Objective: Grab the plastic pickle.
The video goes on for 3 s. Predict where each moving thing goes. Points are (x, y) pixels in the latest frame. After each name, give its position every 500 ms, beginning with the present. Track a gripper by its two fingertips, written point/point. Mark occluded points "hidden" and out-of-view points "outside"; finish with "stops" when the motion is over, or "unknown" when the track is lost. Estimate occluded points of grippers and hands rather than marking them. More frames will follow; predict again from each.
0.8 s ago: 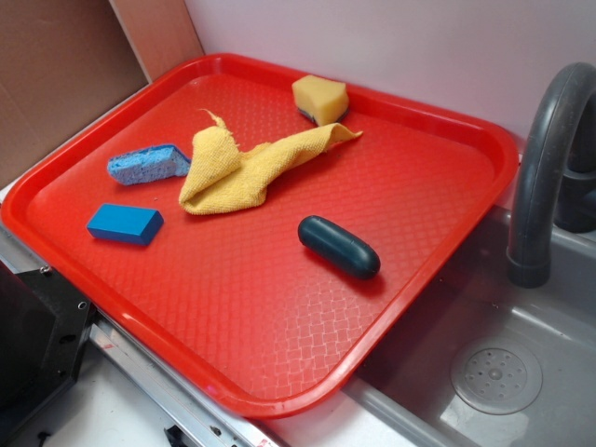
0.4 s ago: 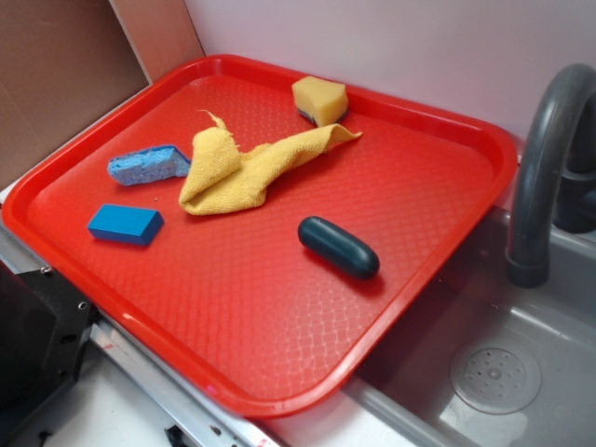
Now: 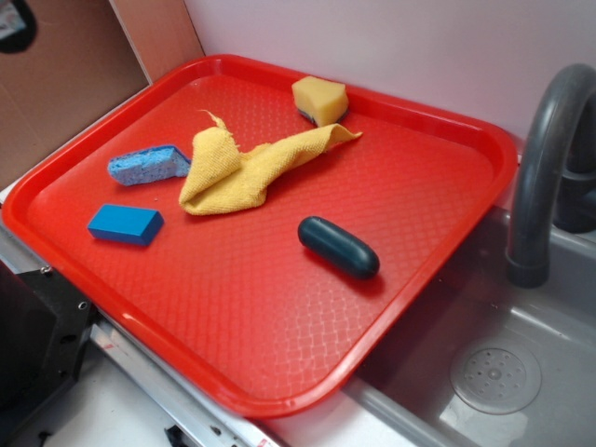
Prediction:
dark green plastic pickle: (339, 248) (339, 248) (339, 248) (336, 239) (331, 224) (326, 209) (323, 200)
robot's right gripper: outside/(38, 24) (179, 17)/(159, 76) (302, 101)/(259, 159) (340, 195)/(303, 250) (372, 226)/(338, 274) (375, 234)/(351, 270) (284, 120)/(281, 155)

